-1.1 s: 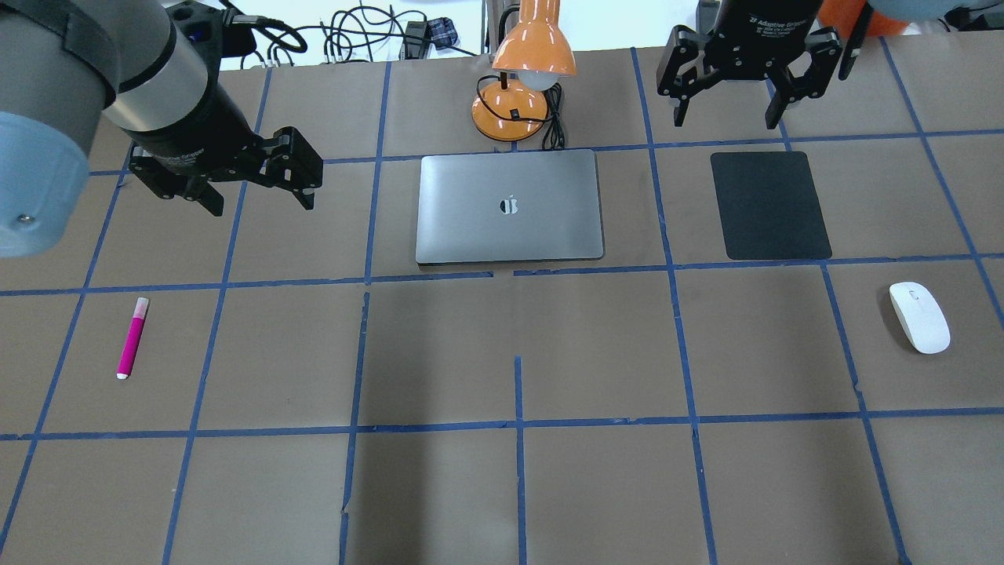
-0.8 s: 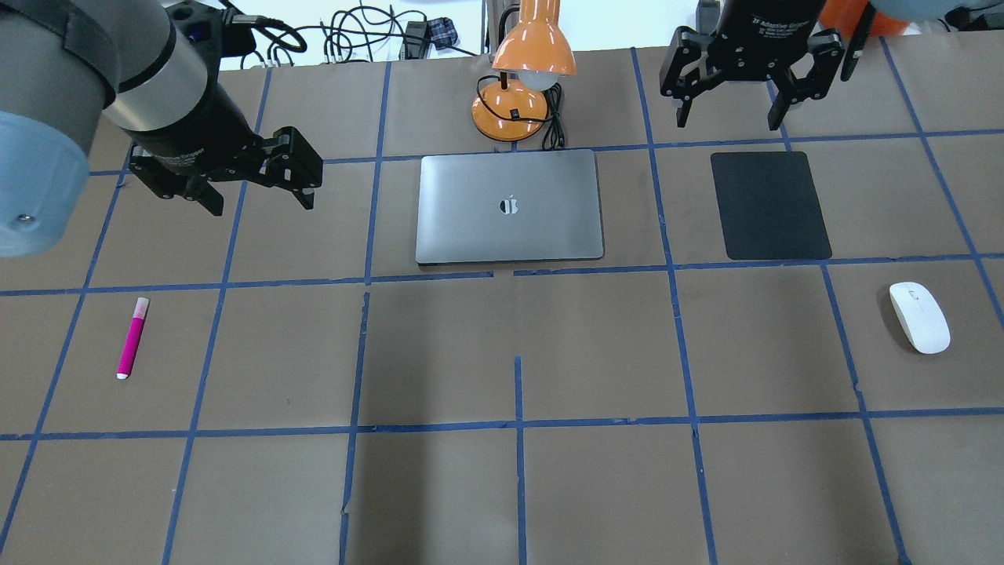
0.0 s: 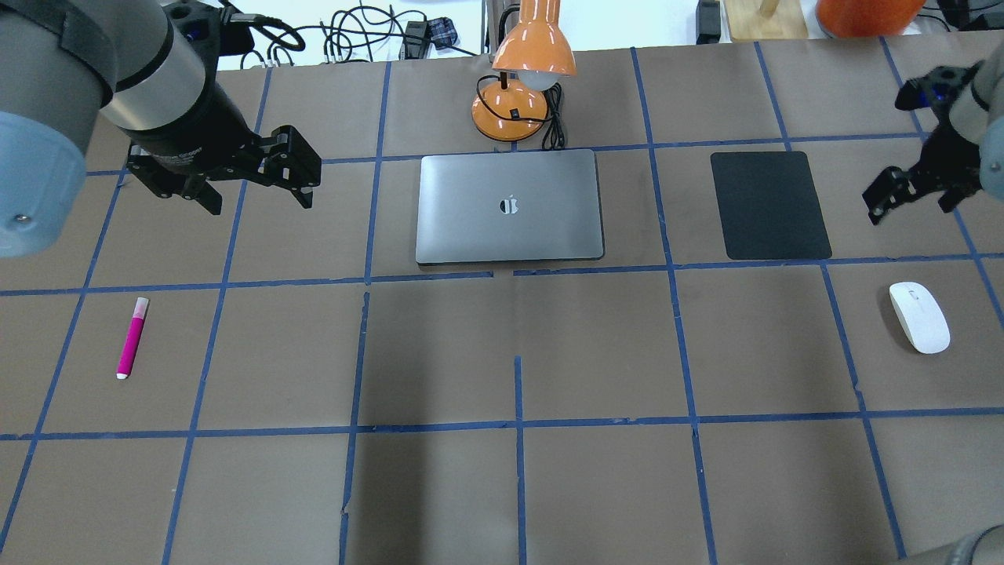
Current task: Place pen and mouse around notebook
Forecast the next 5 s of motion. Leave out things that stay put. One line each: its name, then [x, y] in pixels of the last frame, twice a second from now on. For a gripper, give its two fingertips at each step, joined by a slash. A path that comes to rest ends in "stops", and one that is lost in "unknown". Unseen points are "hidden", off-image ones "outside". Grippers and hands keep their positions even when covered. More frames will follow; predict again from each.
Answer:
pink pen: [133, 337] [133, 337] [133, 337] [133, 337] [133, 337] [133, 337] [134, 337] [135, 336] [159, 329] [256, 303] [371, 297]
white computer mouse: [919, 317] [919, 317] [919, 317] [919, 317] [919, 317] [905, 306] [855, 267] [805, 228] [766, 199] stops
robot's left gripper: [223, 207]/[306, 201] [209, 207]/[291, 201] [114, 234]/[185, 236] [69, 297]/[127, 304] [98, 329]/[148, 333] [106, 335]/[153, 337] [119, 339]/[150, 340] [130, 339]/[139, 340] [144, 334]/[154, 331] [246, 304]/[256, 297] [378, 298]/[385, 289]
robot's right gripper: [875, 219]/[940, 208] [896, 303]/[956, 291] [894, 322]/[952, 312] [890, 323]/[948, 315] [890, 322]/[945, 314] [902, 315]/[941, 310] [865, 253]/[905, 250] [764, 201]/[800, 198] [743, 200]/[780, 199] [731, 164]/[788, 162] [715, 142]/[785, 138]

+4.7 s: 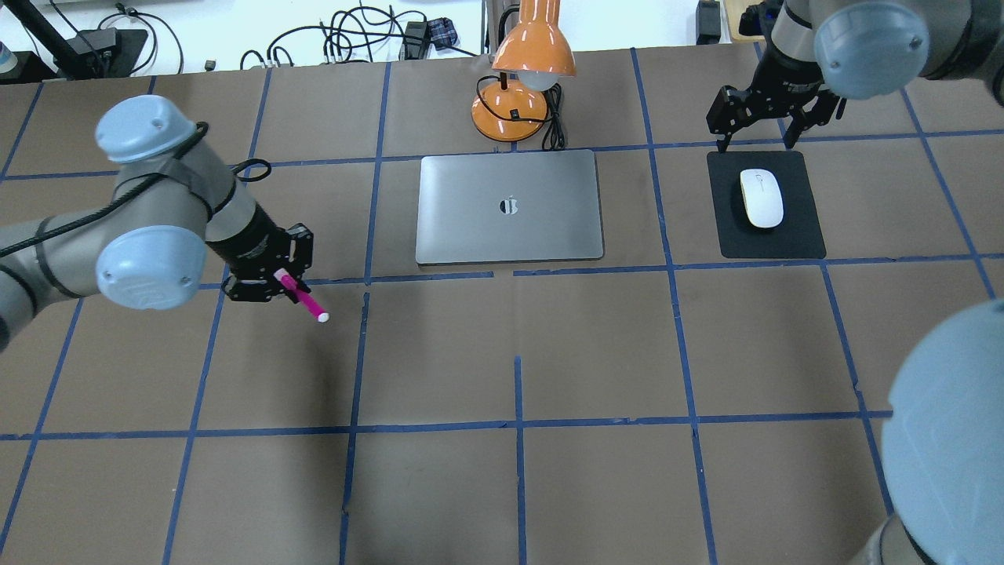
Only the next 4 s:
pink pen: [296, 292] [423, 301] [495, 324] [510, 342] stops
robot's left gripper: [299, 298]/[308, 290] [432, 300]/[437, 290] [495, 333]/[497, 323] [511, 341]/[512, 331] [498, 340]/[511, 292] [398, 280]/[455, 240] [239, 217]/[322, 204] [209, 200]/[294, 191] [205, 196]/[290, 186]
robot's right gripper: [723, 148]/[785, 144] [709, 146]/[787, 142] [704, 143]/[786, 144] [708, 122]/[791, 121] stops

